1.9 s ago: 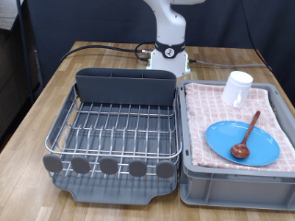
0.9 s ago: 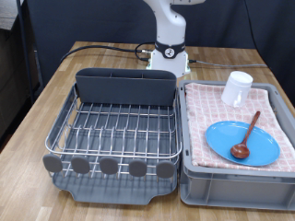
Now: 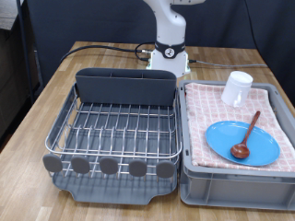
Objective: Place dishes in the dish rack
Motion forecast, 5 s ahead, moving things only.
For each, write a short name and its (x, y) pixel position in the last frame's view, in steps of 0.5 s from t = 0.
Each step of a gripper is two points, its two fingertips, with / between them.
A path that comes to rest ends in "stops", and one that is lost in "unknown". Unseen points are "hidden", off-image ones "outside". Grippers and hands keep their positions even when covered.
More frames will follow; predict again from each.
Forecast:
gripper: outside (233, 13)/(271, 16) (251, 42)/(288, 46) (251, 70)/(287, 77) (248, 95)/(283, 102) (245, 105)/(279, 112) (242, 112)/(275, 119) (237, 121)/(270, 129) (234, 126)/(265, 135) (240, 128)/(258, 133) (247, 130)/(250, 131)

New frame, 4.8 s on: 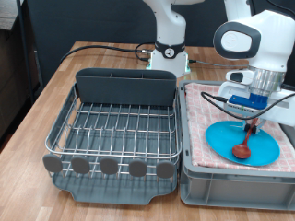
brown wooden spoon: (247, 138) (249, 129) (243, 112) (226, 89) (209, 77) (184, 68) (167, 58) (157, 57) (151, 55) (149, 57) (149, 60)
gripper: (246, 130)/(251, 132) (248, 126)/(252, 127) (246, 106)/(250, 107) (232, 84)/(235, 86) (222, 76)/(225, 77) (191, 65)/(193, 66) (174, 56)/(174, 57) (166, 57)/(167, 59) (159, 55)/(159, 56) stops

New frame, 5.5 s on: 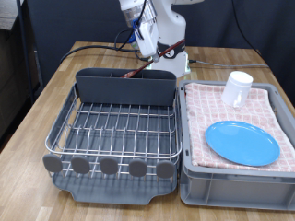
brown wooden spoon: (148, 63) (144, 66) (140, 76) stops
gripper: (157, 59)/(157, 60) (152, 58)/(152, 60) (143, 59)/(143, 64) (135, 54)/(134, 64) (149, 39)/(153, 50) (172, 28)/(186, 38) (190, 31)/(210, 41) (191, 39)/(218, 48) (203, 51)/(233, 61) (214, 73)/(247, 77) (212, 90)/(244, 92)

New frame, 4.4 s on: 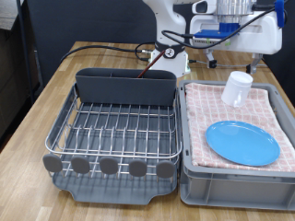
blue plate: (243, 143) (243, 143) (243, 143) (243, 143) (243, 143) (243, 143) (244, 143) (246, 144) (249, 145) (252, 145) (255, 145)
gripper: (214, 68)/(246, 73) (212, 90)/(244, 92) (211, 93)/(242, 92) (206, 98)/(235, 96) (205, 107)/(233, 104) (207, 116)/(236, 113) (211, 123)/(239, 120) (214, 127)/(243, 125) (217, 129)/(242, 126) (225, 128)/(233, 127) (228, 128)/(229, 128)

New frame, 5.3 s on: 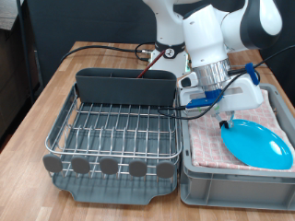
blue plate: (257, 145) (245, 133) (234, 120) (225, 110) (217, 100) (197, 82) (183, 72) (163, 65) (143, 59) (118, 55) (104, 55)
gripper: (226, 127)/(227, 127) (215, 115)/(216, 115) (208, 96)/(209, 96) (204, 85)/(205, 85) (194, 74)/(195, 74) (178, 55)/(179, 55) (166, 42)/(167, 42) (163, 39)/(164, 39) (137, 31)/(137, 31) (100, 21)/(101, 22) (86, 24)/(87, 24)

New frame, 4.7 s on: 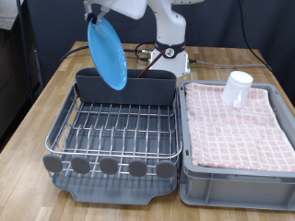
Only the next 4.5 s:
blue plate: (107, 53) (101, 55) (94, 55) (86, 62) (84, 76) (81, 86) (77, 97) (76, 105) (75, 110) (74, 116)
gripper: (91, 21)/(92, 22) (84, 23)/(85, 24) (78, 21)/(79, 22) (72, 29)/(73, 29) (72, 44)/(73, 45) (69, 56)/(70, 57) (66, 69)/(67, 69) (64, 81)/(65, 82) (64, 88)/(65, 89) (58, 85)/(70, 91)

